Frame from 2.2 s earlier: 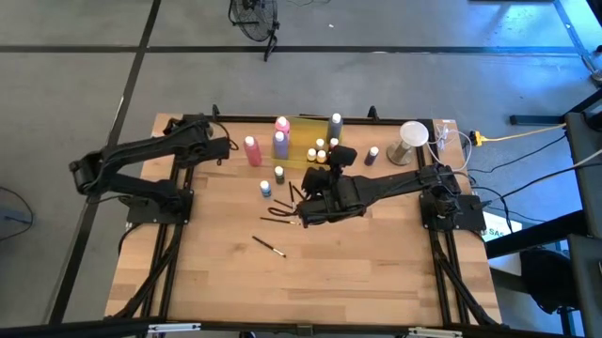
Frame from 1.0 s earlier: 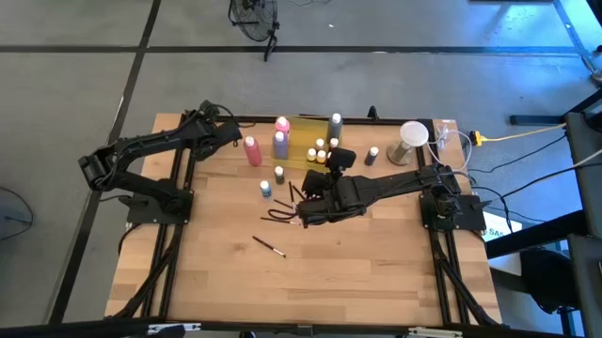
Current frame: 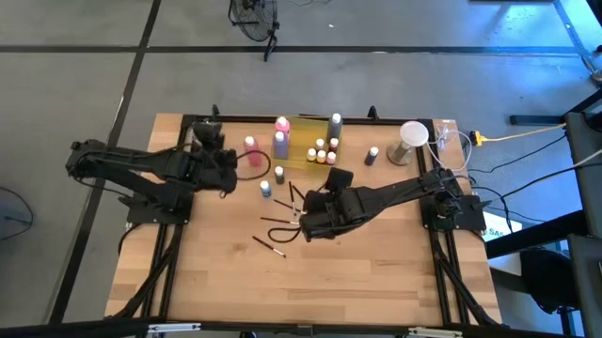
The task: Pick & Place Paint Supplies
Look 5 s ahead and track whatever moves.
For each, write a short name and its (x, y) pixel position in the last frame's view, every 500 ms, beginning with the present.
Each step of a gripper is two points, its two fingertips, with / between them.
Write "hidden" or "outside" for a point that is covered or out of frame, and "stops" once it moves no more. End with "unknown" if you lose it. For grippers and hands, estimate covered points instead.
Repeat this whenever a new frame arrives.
robot's left gripper: (220, 123)/(223, 133) (234, 207)/(233, 220) (264, 243)/(257, 255) (284, 250)/(277, 260) (287, 251)/(279, 261) (286, 250)/(280, 261) (284, 251)/(281, 258) (282, 252)/(279, 257) stops
robot's right gripper: (322, 202)/(327, 187) (321, 247)/(326, 231) (339, 295)/(341, 277) (344, 305)/(345, 286) (343, 307)/(344, 287) stops

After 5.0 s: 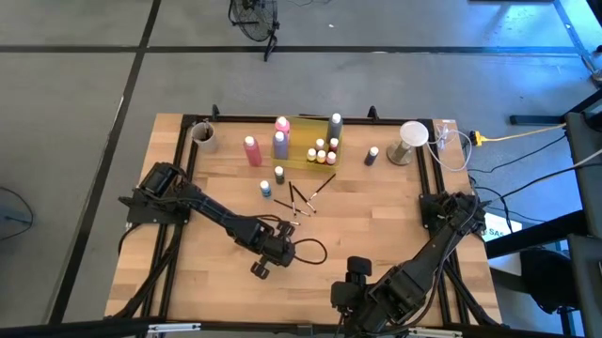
black paintbrush: hidden hidden hidden (243, 186) (211, 146) (205, 133) (199, 130) (198, 129) (199, 129) stops
robot's left gripper: (281, 255)/(281, 255) (278, 250)/(278, 250) (279, 238)/(279, 238) (250, 187)/(250, 187) (212, 141)/(212, 142) (198, 125)/(199, 126) (188, 122)/(188, 122) (189, 119)/(190, 119) (191, 118)/(191, 119) (194, 121)/(194, 121) (195, 123)/(195, 123)
robot's right gripper: (340, 310)/(341, 291) (340, 310)/(341, 291) (339, 309)/(340, 290) (333, 300)/(335, 281) (326, 294)/(328, 276) (321, 287)/(324, 269) (319, 286)/(322, 269) stops

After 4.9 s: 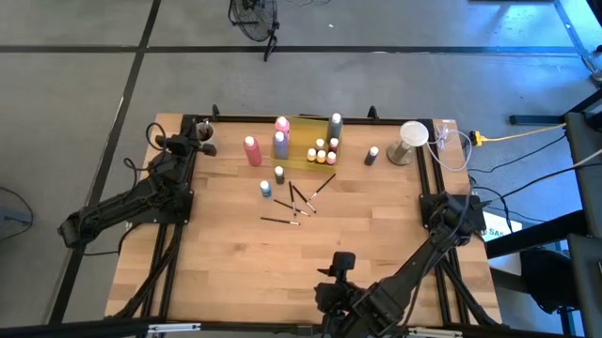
robot's left gripper: (195, 123)/(195, 123) (197, 124)/(198, 124) (192, 122)/(201, 123) (219, 126)/(226, 137) (250, 177)/(249, 193) (278, 221)/(275, 233) (289, 213)/(284, 221) (296, 209)/(292, 216) stops
robot's right gripper: (315, 286)/(318, 269) (315, 286)/(318, 269) (315, 286)/(318, 269) (313, 284)/(316, 267) (314, 302)/(315, 284) (319, 305)/(318, 287) (320, 306)/(319, 288) stops

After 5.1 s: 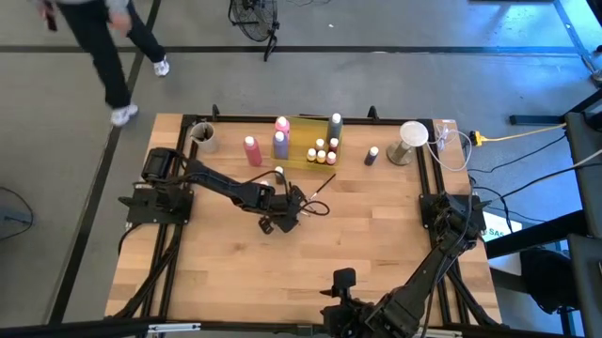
black paintbrush: (293, 198) (293, 198) hidden hidden hidden (285, 204) (263, 185) (226, 153) (212, 137) (204, 129) hidden
robot's left gripper: (297, 211)/(292, 215) (298, 211)/(294, 215) (296, 212)/(293, 214) (295, 213)/(294, 214) (299, 216)/(298, 216) (304, 222)/(304, 223) (266, 176)/(266, 177) (227, 144)/(227, 145) (213, 131)/(214, 131) (199, 121)/(200, 121) (198, 117)/(199, 118)

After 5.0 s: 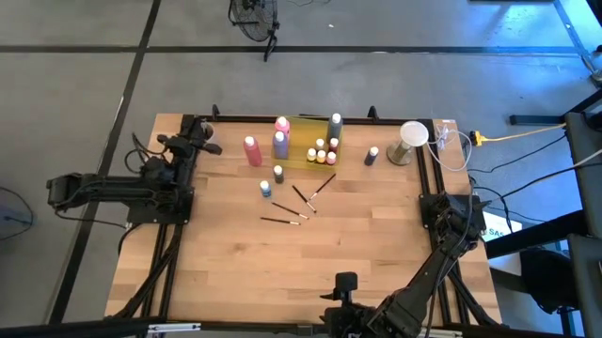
robot's left gripper: (198, 117)/(199, 118) (199, 116)/(200, 116) (197, 113)/(198, 114) (192, 112)/(193, 112) (194, 111)/(196, 112) (197, 112)/(200, 113) (196, 111)/(205, 113) (212, 109)/(222, 115) (252, 159)/(252, 171) (254, 184)/(251, 196) (263, 213)/(259, 224)
robot's right gripper: (320, 315)/(321, 296) (320, 315)/(321, 296) (320, 315)/(321, 296) (318, 312)/(319, 293) (318, 311)/(319, 292) (318, 311)/(319, 292) (318, 311)/(319, 292) (316, 309)/(318, 290) (316, 309)/(318, 290) (325, 291)/(331, 274) (333, 277)/(340, 261)

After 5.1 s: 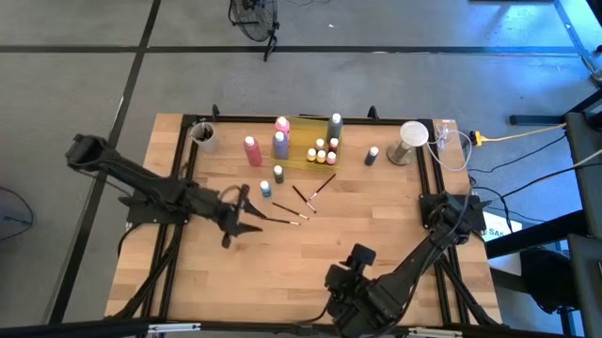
robot's left gripper: (267, 218)/(263, 229) (288, 232)/(284, 242) (297, 225)/(295, 234) (299, 222)/(298, 230) (305, 219)/(304, 227) (300, 220)/(299, 228) (300, 220)/(299, 228) (301, 222)/(301, 229) (298, 222)/(298, 230) stops
robot's right gripper: (334, 278)/(340, 262) (336, 275)/(343, 259) (336, 268)/(343, 253) (334, 265)/(342, 250) (334, 265)/(342, 250) (335, 266)/(342, 251) (334, 267)/(342, 251) stops

